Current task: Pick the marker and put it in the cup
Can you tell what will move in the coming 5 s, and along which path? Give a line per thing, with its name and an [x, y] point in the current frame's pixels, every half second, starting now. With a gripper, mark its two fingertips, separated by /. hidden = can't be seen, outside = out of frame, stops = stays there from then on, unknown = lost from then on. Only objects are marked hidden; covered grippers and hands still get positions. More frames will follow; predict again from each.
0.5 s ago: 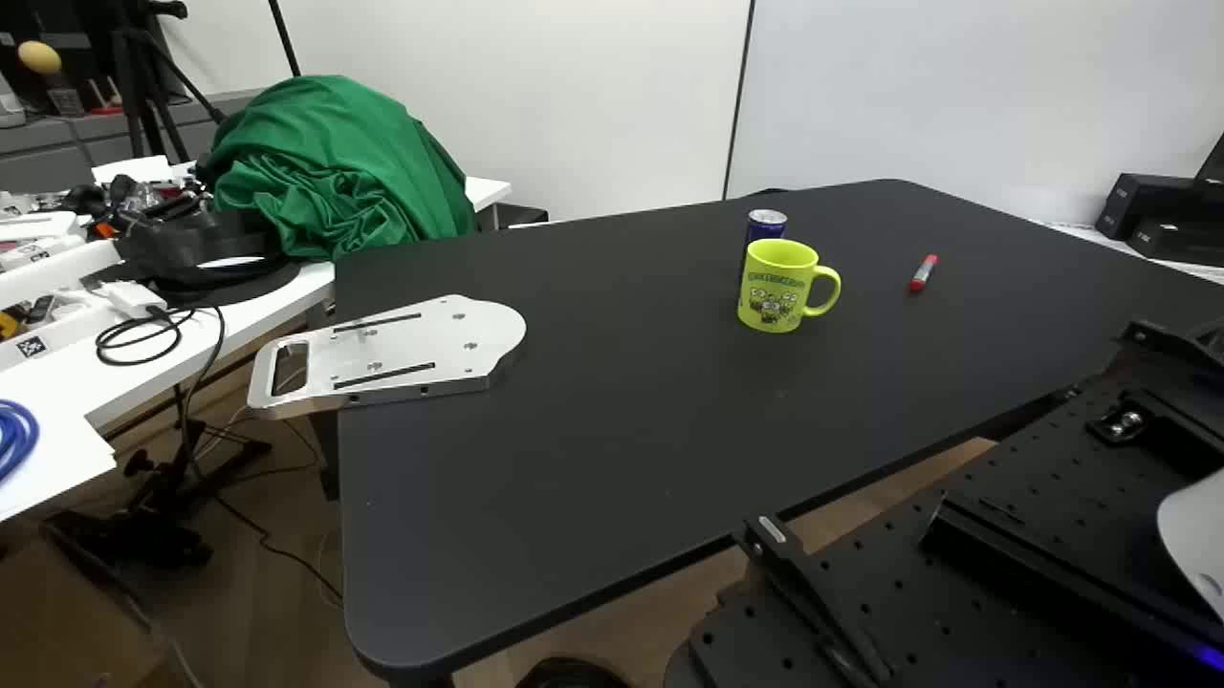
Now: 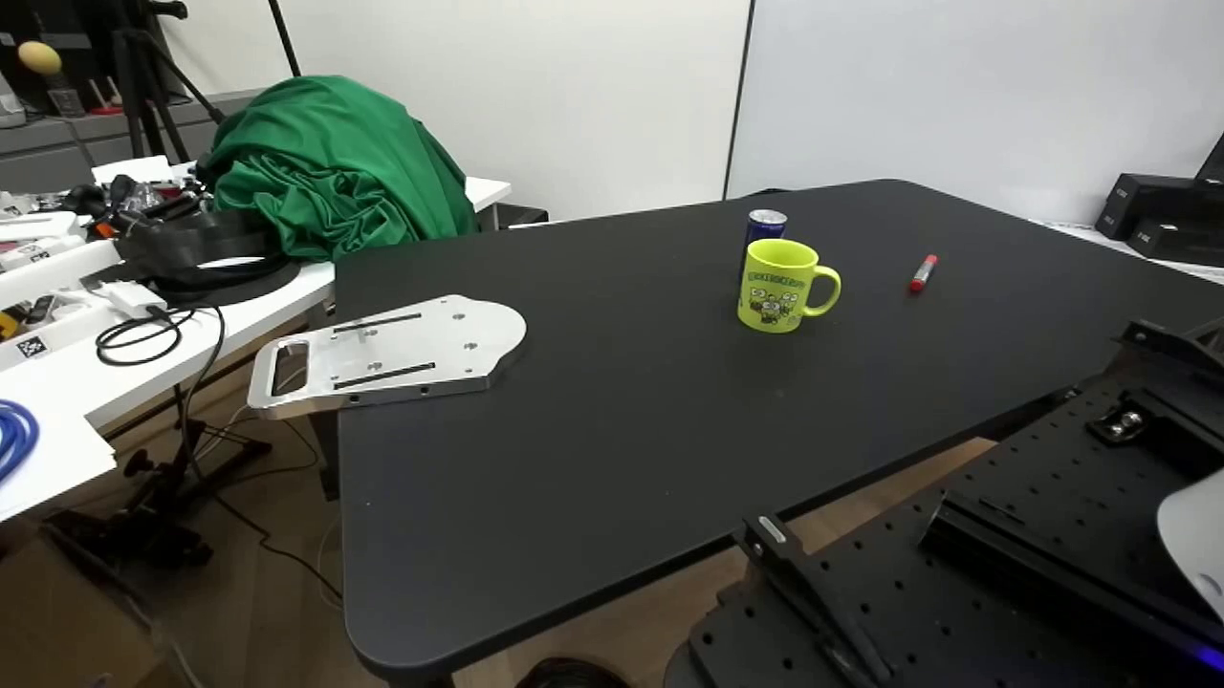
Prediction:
gripper: outside outside outside outside [978, 30]/[906, 19] [980, 125]/[914, 114] [972, 200]/[908, 190] [958, 247]/[896, 239] [950, 276]/[889, 270] stops

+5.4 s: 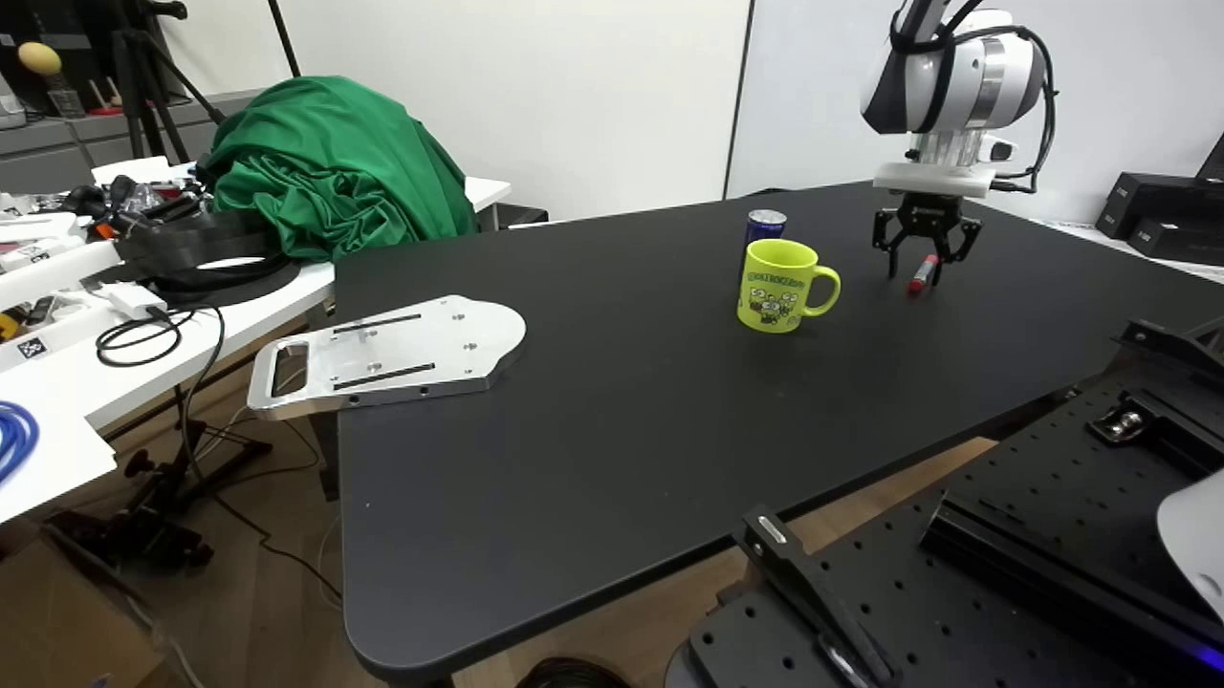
red-capped marker: [922, 273] [913, 269] [898, 257] [869, 244] [843, 211] [824, 190] [796, 201] [769, 212] [777, 239] [769, 269] [757, 270]
gripper: [934, 281]/[895, 274] [929, 278]/[915, 274] [916, 267]/[902, 264] [874, 251]/[859, 249] [845, 219]/[828, 217] [838, 179]/[821, 177] [810, 197]/[793, 196] [772, 213]/[755, 211] [781, 238]/[765, 237] [797, 256]/[758, 252] [798, 229]/[734, 222]

